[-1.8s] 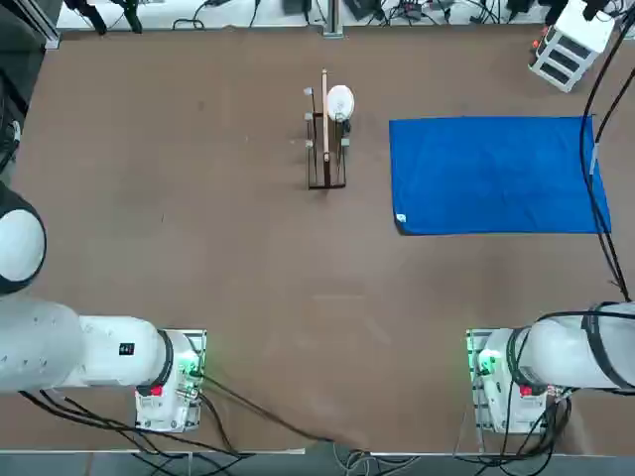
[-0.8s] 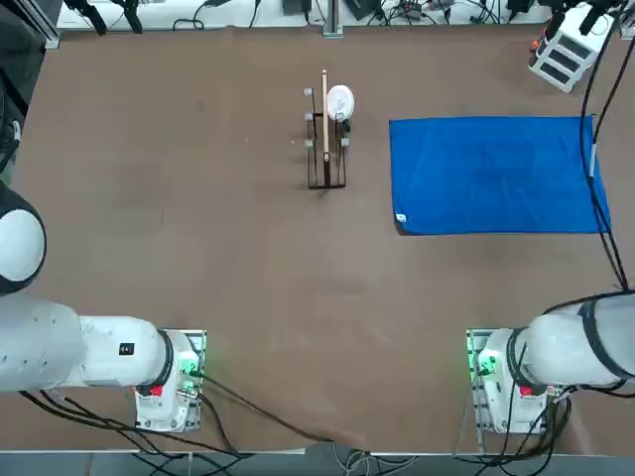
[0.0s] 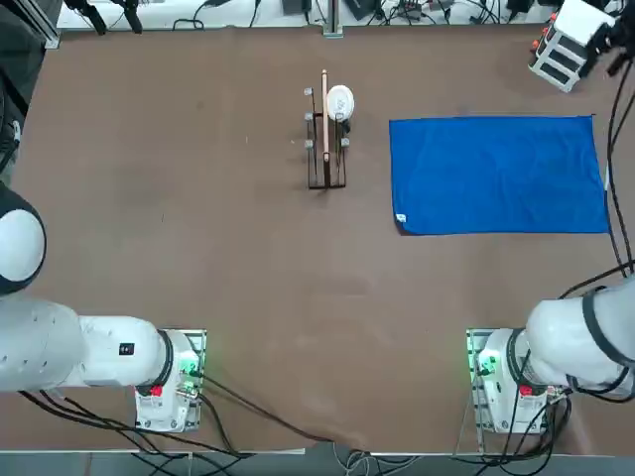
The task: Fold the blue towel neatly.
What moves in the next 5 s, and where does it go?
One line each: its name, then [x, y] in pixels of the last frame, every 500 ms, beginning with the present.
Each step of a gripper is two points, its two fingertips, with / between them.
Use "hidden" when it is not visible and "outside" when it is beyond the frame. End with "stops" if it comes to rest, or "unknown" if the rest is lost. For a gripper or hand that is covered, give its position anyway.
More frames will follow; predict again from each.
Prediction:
right gripper: [582, 76]/[610, 75] [596, 127]/[626, 135] [599, 172]/[625, 184] [599, 200]/[623, 215] [591, 207]/[612, 222] [595, 212]/[616, 227] [596, 218]/[615, 233] [597, 220]/[614, 234] [597, 221]/[612, 233] [594, 219]/[607, 228] [594, 220]/[601, 226]

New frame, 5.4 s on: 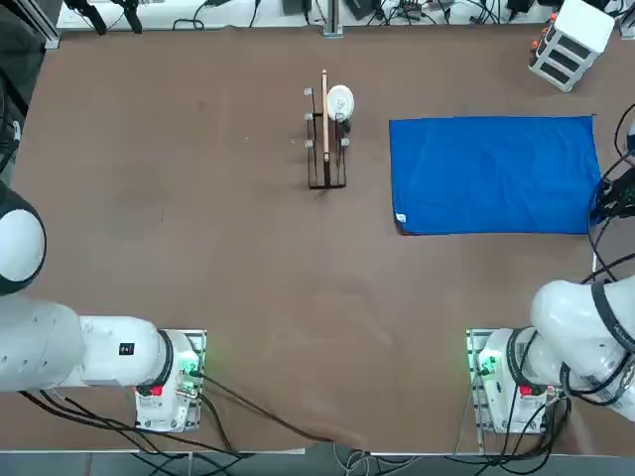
blue towel: [496, 176] [490, 175] [481, 174] [470, 174] [462, 174] [454, 175] [449, 175] [446, 176] stops
right gripper: [593, 221]/[597, 224] [578, 200]/[582, 202] [558, 171]/[562, 173] [529, 155]/[533, 156] [498, 152]/[502, 153] [466, 158]/[470, 159] [444, 171]/[448, 171] [426, 188]/[430, 188] [417, 198]/[421, 198] [408, 208]/[412, 208] [404, 217]/[408, 217]

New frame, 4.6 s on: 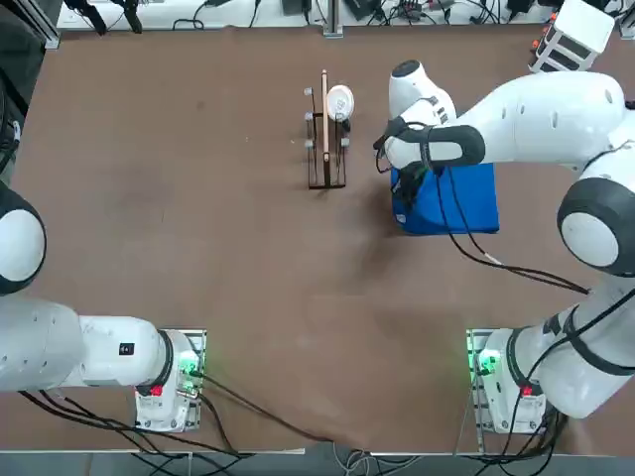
right gripper: [406, 210]/[410, 210] [404, 219]/[408, 219] [402, 221]/[408, 221] [399, 217]/[410, 215] [396, 193]/[416, 184] [400, 159]/[424, 151] [404, 135]/[426, 137] [407, 132]/[425, 140] [411, 130]/[428, 141] stops

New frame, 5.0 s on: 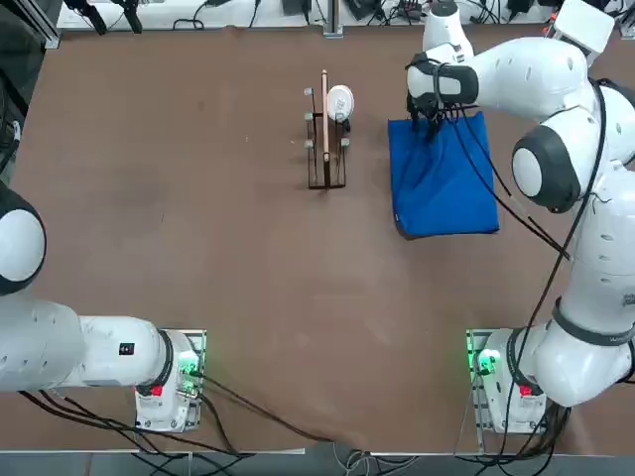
right gripper: [415, 133]/[430, 142] [415, 135]/[427, 144] [416, 138]/[425, 145] [419, 139]/[424, 143] [420, 138]/[424, 141] [416, 128]/[420, 130] [408, 122]/[412, 124] [393, 129]/[397, 131] [387, 128]/[391, 130] [387, 118]/[391, 120] [386, 124]/[391, 127]

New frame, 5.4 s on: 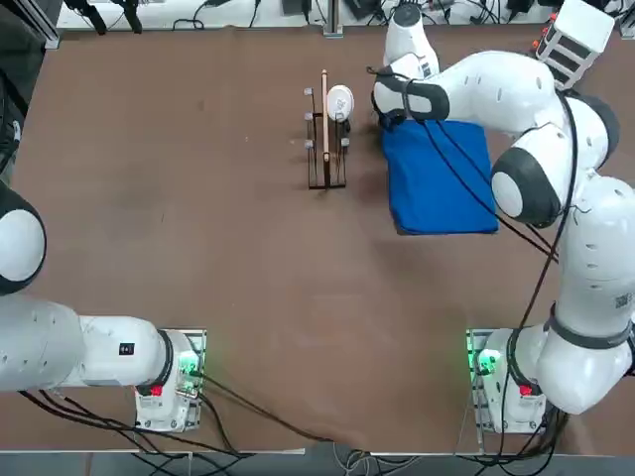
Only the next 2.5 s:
right gripper: [385, 129]/[391, 132] [377, 101]/[399, 112] [401, 67]/[429, 71] [449, 31]/[481, 29] outside outside

